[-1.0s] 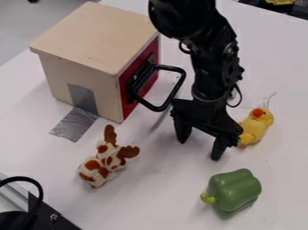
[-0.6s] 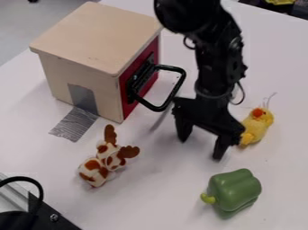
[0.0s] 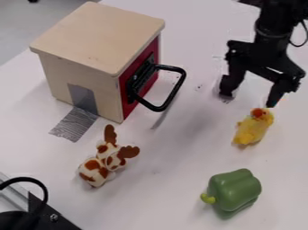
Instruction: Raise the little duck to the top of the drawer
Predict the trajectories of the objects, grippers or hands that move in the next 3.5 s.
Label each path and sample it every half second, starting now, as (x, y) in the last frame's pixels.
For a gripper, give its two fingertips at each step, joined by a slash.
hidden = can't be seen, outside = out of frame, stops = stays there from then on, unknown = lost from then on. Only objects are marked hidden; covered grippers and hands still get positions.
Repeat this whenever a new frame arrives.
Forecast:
yellow plush duck: (254, 127) (251, 128) (248, 129) (209, 102) (145, 57) (95, 23) (95, 30) (104, 33)
black robot gripper: (231, 92)/(269, 107) (237, 106)/(267, 119) (244, 121)/(265, 130) (209, 98)/(227, 107) (147, 51)/(165, 59) (97, 15)/(115, 23) (93, 24)/(112, 32) (95, 26)/(124, 34)

